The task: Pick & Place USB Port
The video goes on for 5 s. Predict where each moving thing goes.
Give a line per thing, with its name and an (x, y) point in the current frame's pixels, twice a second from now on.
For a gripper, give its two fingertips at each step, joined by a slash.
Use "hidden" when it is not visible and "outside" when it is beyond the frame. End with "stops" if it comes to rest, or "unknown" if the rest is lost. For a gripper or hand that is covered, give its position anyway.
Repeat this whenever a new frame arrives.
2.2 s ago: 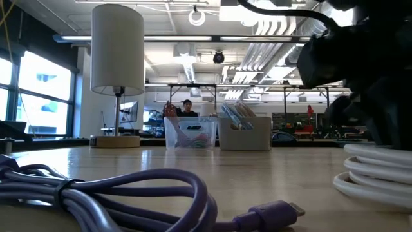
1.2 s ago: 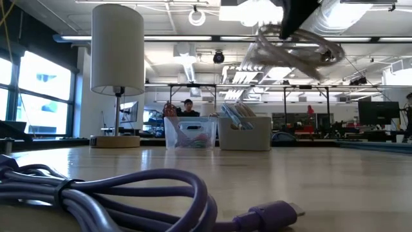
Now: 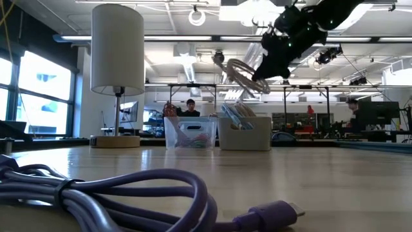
white coiled USB cable: (244, 77) (243, 102) (246, 111) (249, 114) (250, 114) stops
robot's left gripper: outside outside outside outside outside outside (66, 28)/(15, 0) (50, 73)/outside (70, 88)/(10, 63) (77, 123)/(11, 104) (81, 135)/(6, 114)
robot's right gripper: (253, 78)/(253, 79) (253, 101)/(254, 102) (254, 116)/(255, 117) (255, 117)/(257, 118) (249, 91)/(255, 98) (271, 30)/(273, 42) (295, 9)/(292, 27) outside/(295, 14) outside/(298, 4) outside outside

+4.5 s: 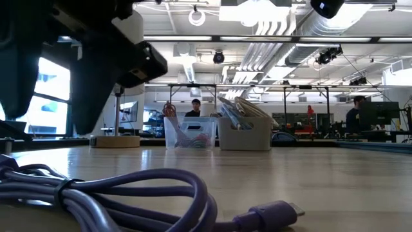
purple coiled USB cable: (122, 200) (122, 200) (122, 200) (141, 195) (175, 135) (198, 46) (202, 53) (207, 61) (204, 85) (193, 118) (191, 133)
robot's left gripper: (77, 123)/(11, 104) (81, 135)/(6, 114) (64, 151)/outside (97, 197)/(27, 203) outside outside outside (206, 46)/(206, 46) (203, 85)/(203, 85) (193, 106)/(194, 106) (195, 106)/(199, 106)

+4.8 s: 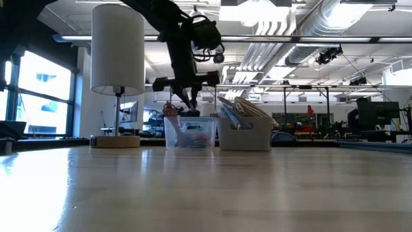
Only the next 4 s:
robot's left gripper: (191, 106)/(194, 106) (212, 80)/(215, 80) outside outside outside outside outside (76, 11)/(76, 11) (71, 17)/(71, 17)
robot's right gripper: outside outside outside outside outside outside (350, 5)/(350, 6) (352, 1)/(352, 1) (352, 17)/(352, 17)

